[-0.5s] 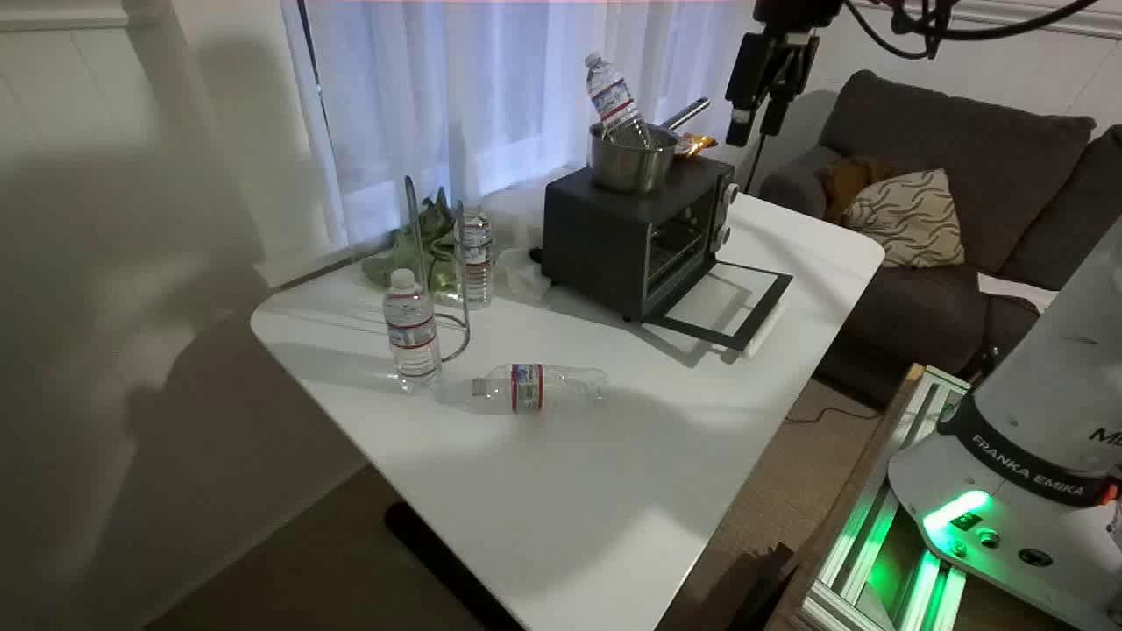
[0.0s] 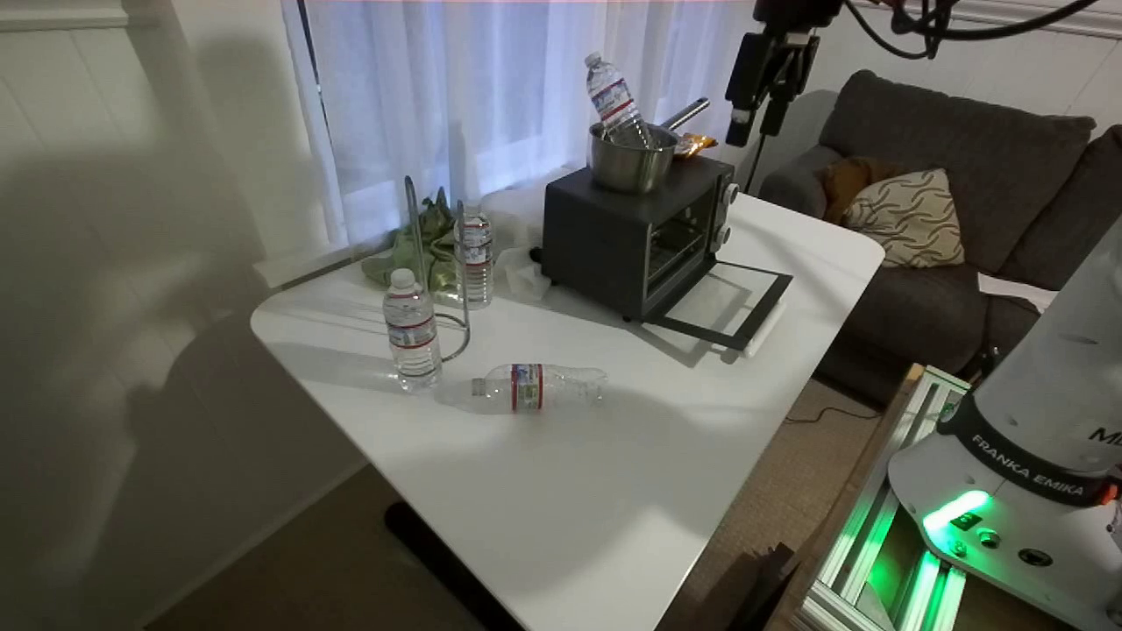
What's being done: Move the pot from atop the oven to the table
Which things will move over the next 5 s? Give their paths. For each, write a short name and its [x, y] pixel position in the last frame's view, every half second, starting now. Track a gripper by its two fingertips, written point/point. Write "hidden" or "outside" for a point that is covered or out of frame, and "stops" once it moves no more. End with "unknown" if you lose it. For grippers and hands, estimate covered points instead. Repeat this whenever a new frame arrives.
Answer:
gripper: [768, 133]/[737, 144] [768, 133]/[737, 144] [768, 131]/[728, 139] [754, 126]/[701, 125] [742, 129]/[688, 120] [715, 146]/[663, 133] [709, 160]/[659, 146] [698, 170]/[666, 161] [679, 164]/[673, 162] stops

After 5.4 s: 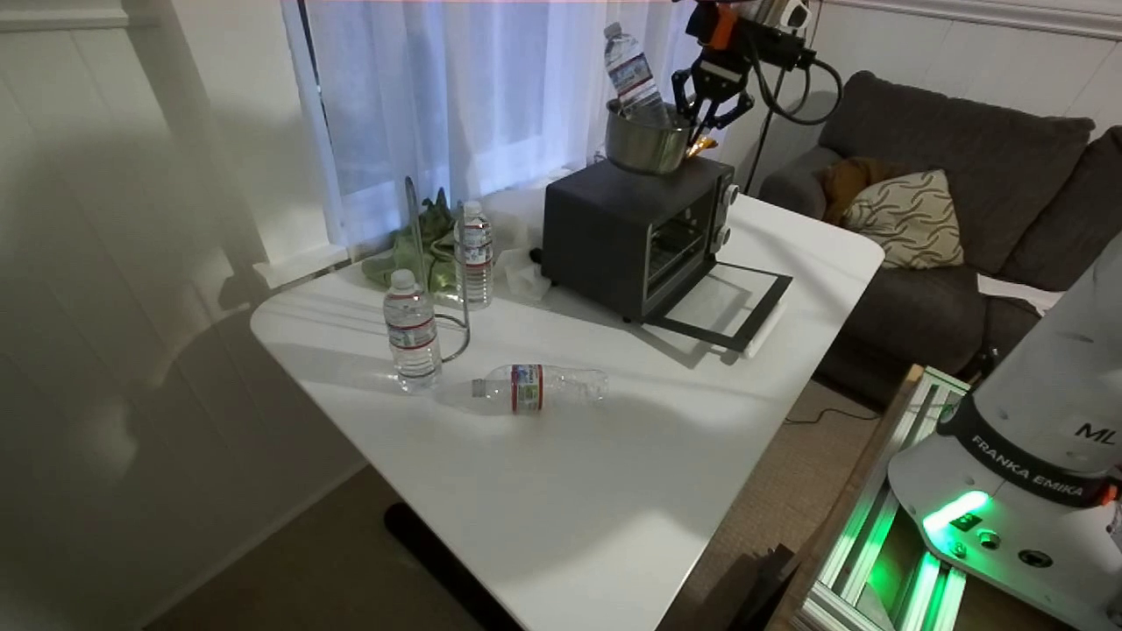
steel saucepan: [650, 138] [666, 118] [715, 102] [769, 101] [799, 129] [811, 153] [788, 181] [766, 209] [757, 230] stops
plastic water bottle: [635, 84] [651, 59] [708, 44] [773, 52] [804, 87] [814, 112] [788, 146] [762, 180] [750, 206] stops
gripper: [691, 144]/[688, 143] [707, 124]/[703, 122] [756, 110]/[752, 108] [809, 111]/[806, 110] [830, 140]/[827, 139] [833, 163]/[831, 161] [802, 197]/[800, 195] [781, 224]/[779, 222] [781, 240]/[779, 239] [783, 236]/[772, 227] [795, 209]/[767, 189]

